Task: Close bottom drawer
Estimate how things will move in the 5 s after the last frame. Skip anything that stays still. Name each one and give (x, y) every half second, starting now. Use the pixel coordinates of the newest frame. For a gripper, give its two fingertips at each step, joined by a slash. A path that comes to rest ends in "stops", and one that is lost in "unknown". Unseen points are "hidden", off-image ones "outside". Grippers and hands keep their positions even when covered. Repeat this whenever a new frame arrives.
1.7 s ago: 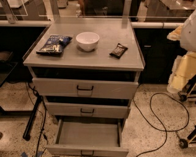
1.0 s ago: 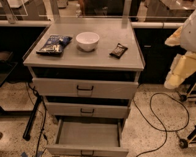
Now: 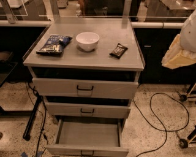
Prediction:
robot gripper with yellow fingers: (163, 65)/(162, 62) (163, 76)/(163, 74) (156, 100)/(156, 97) (156, 106)/(155, 103) (151, 116)/(150, 113) (144, 129)/(143, 126) (139, 140)/(138, 137) (132, 150)/(132, 148) (128, 155)/(128, 153) (126, 156)/(126, 156) (125, 156)/(124, 156)

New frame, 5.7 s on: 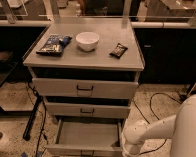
robot gripper with yellow fingers: (122, 156)/(122, 156) (121, 156)/(120, 156) (120, 156)/(120, 156) (119, 156)/(118, 156) (118, 156)/(117, 156) (117, 156)/(116, 156) (116, 156)/(116, 156) (115, 156)/(114, 156) (114, 156)/(113, 156) (113, 156)/(112, 155) (112, 155)/(111, 153)

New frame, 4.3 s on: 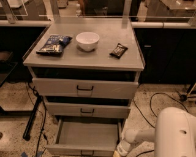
grey drawer with black handle: (88, 137) (88, 136) (88, 135) (88, 134) (88, 133) (88, 132) stops
robot gripper with yellow fingers: (113, 156)/(112, 155) (112, 156)/(112, 154) (112, 155)/(111, 152) (110, 154)/(111, 151) (108, 155)/(111, 148) (105, 156)/(111, 145) (106, 156)/(111, 146) (109, 155)/(110, 148) (110, 151)/(109, 149) (109, 148)/(108, 146) (108, 147)/(107, 145)

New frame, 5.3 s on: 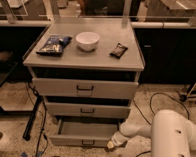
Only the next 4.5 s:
grey drawer with black handle: (89, 130) (89, 129) (89, 125) stops
robot gripper with yellow fingers: (108, 147)/(107, 145) (105, 150)/(108, 142) (101, 153)/(108, 135) (103, 152)/(108, 138) (107, 149)/(107, 143) (107, 145)/(106, 144) (105, 143)/(105, 141) (106, 139)/(105, 138) stops

